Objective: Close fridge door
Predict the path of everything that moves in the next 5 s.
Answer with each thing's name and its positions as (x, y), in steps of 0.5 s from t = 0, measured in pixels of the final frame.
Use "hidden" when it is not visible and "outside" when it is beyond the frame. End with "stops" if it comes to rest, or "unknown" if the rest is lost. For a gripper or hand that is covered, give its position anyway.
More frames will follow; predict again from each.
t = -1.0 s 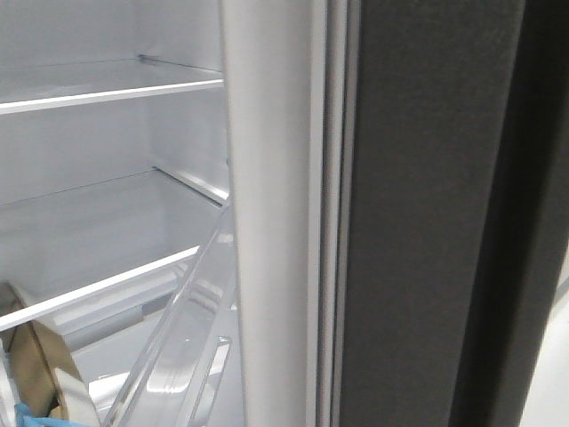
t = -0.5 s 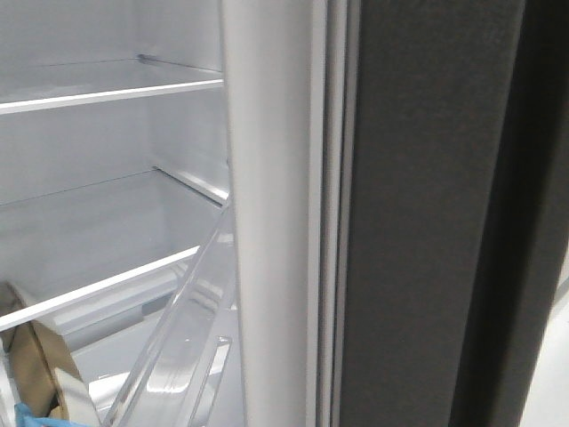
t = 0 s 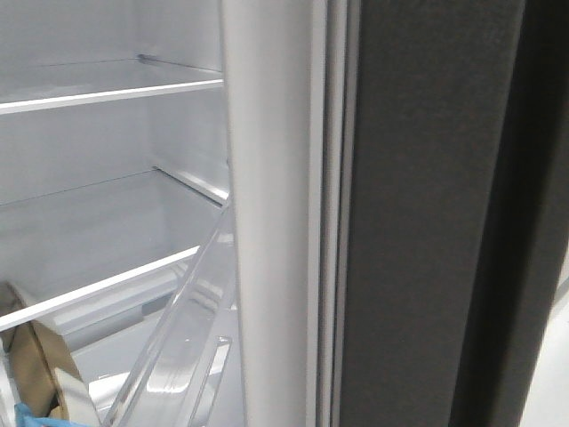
dark gray fridge door: (378, 218) (269, 212) (192, 210) stops

